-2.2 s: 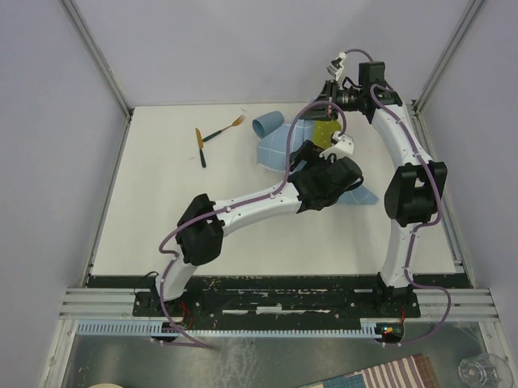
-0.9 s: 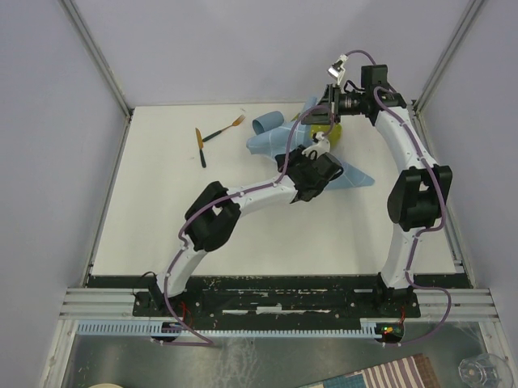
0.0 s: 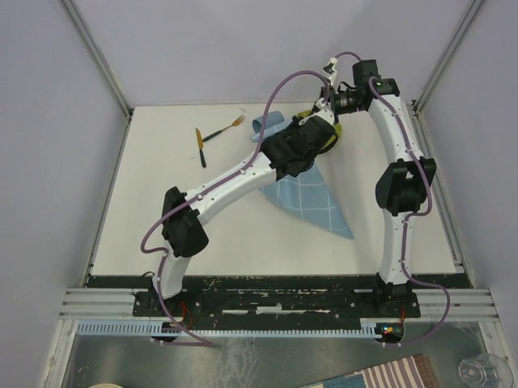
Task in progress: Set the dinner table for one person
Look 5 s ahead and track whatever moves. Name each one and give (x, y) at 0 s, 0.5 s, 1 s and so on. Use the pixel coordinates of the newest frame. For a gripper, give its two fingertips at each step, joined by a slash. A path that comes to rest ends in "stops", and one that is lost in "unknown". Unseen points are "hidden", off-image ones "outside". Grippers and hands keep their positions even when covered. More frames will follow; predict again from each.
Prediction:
blue checked cloth placemat: (302, 178) (302, 172) (301, 165) (297, 164) (268, 158) (254, 151) (290, 158) (296, 149) (304, 168) (301, 168) (297, 167)
robot's left gripper: (280, 135)/(280, 135) (285, 130)/(285, 130) (288, 120)/(288, 120) (280, 117)/(280, 117) (257, 108)/(257, 108) (250, 101)/(250, 101) (302, 98)/(302, 98) (289, 98)/(289, 98) (306, 116)/(306, 116) (296, 115)/(296, 115) (296, 113)/(296, 113)
robot's right gripper: (302, 126)/(302, 126) (337, 118)/(344, 123) (353, 139)/(361, 144) (372, 139)/(380, 145) (385, 151)/(392, 159) (383, 148)/(389, 156) (382, 151)/(387, 159) (378, 153)/(383, 161) (371, 138)/(377, 141) (372, 179)/(383, 177) (363, 173)/(374, 166)

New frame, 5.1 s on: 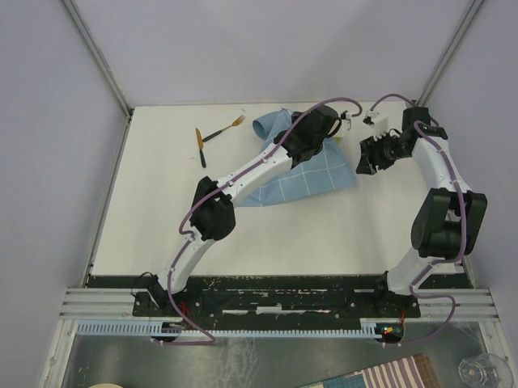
blue checked cloth placemat: (296, 167) (296, 167) (294, 167) (291, 164) (292, 181) (254, 189) (229, 167) (253, 156) (283, 170) (266, 173) (228, 166)
robot's left gripper: (297, 114)/(297, 114) (295, 116)/(295, 116) (288, 114)/(288, 114) (281, 106)/(282, 107) (204, 69)/(214, 77) (152, 80)/(163, 86) (115, 101)/(127, 106) (141, 118)/(147, 121) (139, 127)/(145, 130) (141, 137)/(146, 140) (138, 142)/(144, 145)
robot's right gripper: (357, 171)/(368, 164) (339, 166)/(349, 158) (331, 158)/(333, 157) (332, 151)/(332, 151) (310, 163)/(310, 163) (254, 153)/(254, 153) (221, 121)/(221, 121) (251, 111)/(251, 111) (307, 152)/(307, 152) (276, 156)/(276, 156) (226, 119)/(226, 119)

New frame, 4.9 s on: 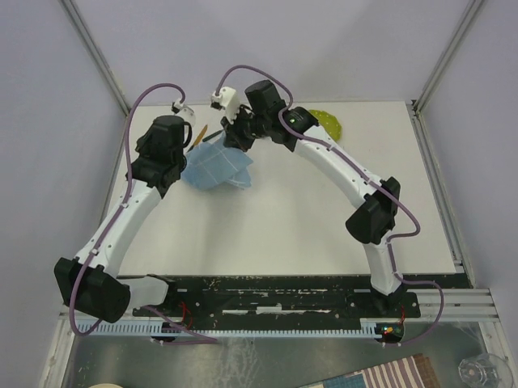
blue checked cloth placemat: (216, 165) (259, 170) (277, 170) (247, 151) (231, 165) (251, 229) (244, 219) (236, 208) (232, 201) (235, 202) (234, 206)
robot's left gripper: (139, 140)/(144, 143) (139, 142)/(144, 145) (141, 137)/(146, 139) (131, 139)/(137, 141) (129, 141)/(135, 144) (132, 139)/(138, 141) (133, 138)/(138, 140) (135, 142)/(141, 144) (137, 142)/(142, 144) stops
robot's right gripper: (226, 142)/(226, 142) (256, 90)/(256, 90) (278, 152)/(278, 152) (232, 103)/(232, 103) (238, 136)/(238, 136) (277, 198)/(277, 198) (271, 165)/(271, 165) (242, 131)/(242, 131) (275, 167)/(275, 167) (287, 179)/(287, 179) (267, 155)/(267, 155)

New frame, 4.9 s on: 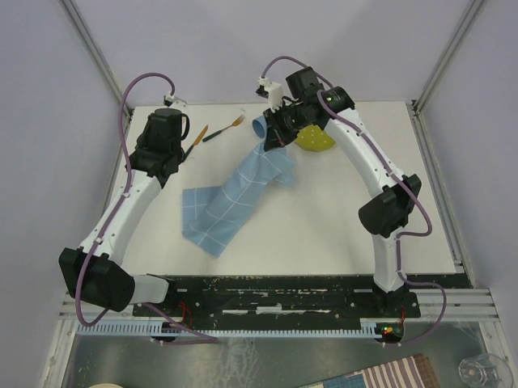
blue checked cloth placemat: (235, 199) (233, 220) (241, 226) (246, 226) (253, 226) (258, 222) (257, 224) (256, 225) (256, 225) (262, 217) (268, 209)
robot's right gripper: (266, 148)/(266, 148) (287, 196)/(287, 196) (298, 207)/(298, 207) (303, 205)/(303, 205) (313, 212)/(320, 208) (326, 190)/(335, 186) (302, 174)/(311, 171) (294, 174)/(303, 171) (289, 180)/(289, 180) (283, 150)/(283, 150) (295, 164)/(295, 164)

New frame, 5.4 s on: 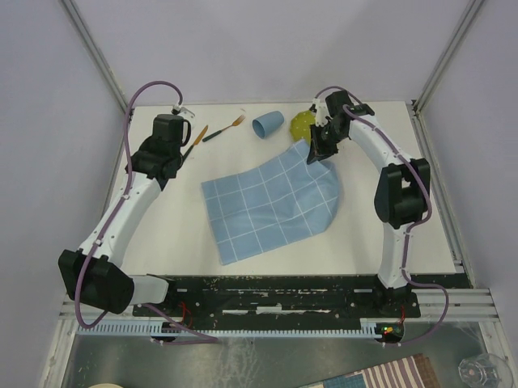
blue checked cloth placemat: (273, 203) (274, 203) (275, 203) (275, 203) (273, 203) (268, 204) (258, 204) (252, 215) (264, 224) (266, 224) (269, 224)
robot's right gripper: (309, 162)/(309, 162) (314, 166)/(321, 166) (335, 158)/(346, 157) (330, 173)/(346, 171) (324, 180)/(339, 179) (323, 183)/(323, 183) (302, 176)/(302, 176) (301, 185)/(301, 185) (321, 199)/(321, 199) (328, 190)/(338, 190) (326, 181)/(336, 180)

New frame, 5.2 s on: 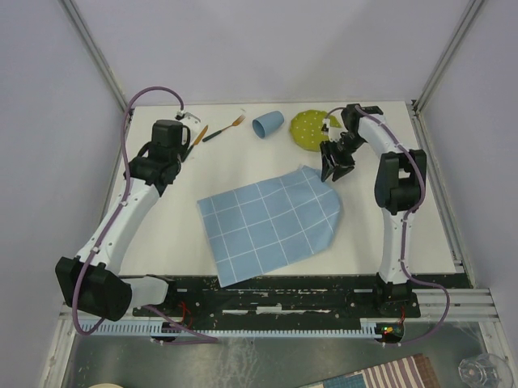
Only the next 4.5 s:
blue checked cloth placemat: (270, 224) (269, 224) (269, 222) (272, 215) (276, 210) (277, 209) (277, 209) (277, 210) (281, 214) (287, 218)
robot's left gripper: (160, 154)/(163, 155) (167, 156)/(170, 158) (167, 157)/(171, 158) (168, 160)/(171, 162) (169, 160)/(172, 161) (172, 160)/(175, 162) (174, 160)/(177, 162) (186, 161)/(189, 162) (190, 161)/(193, 162) (192, 153)/(195, 155)
robot's right gripper: (322, 180)/(332, 180) (310, 182)/(317, 184) (303, 170)/(303, 170) (294, 185)/(294, 185) (310, 164)/(310, 164) (314, 168)/(324, 167) (342, 165)/(354, 166) (331, 187)/(340, 189) (336, 196)/(336, 196) (342, 198)/(347, 201)

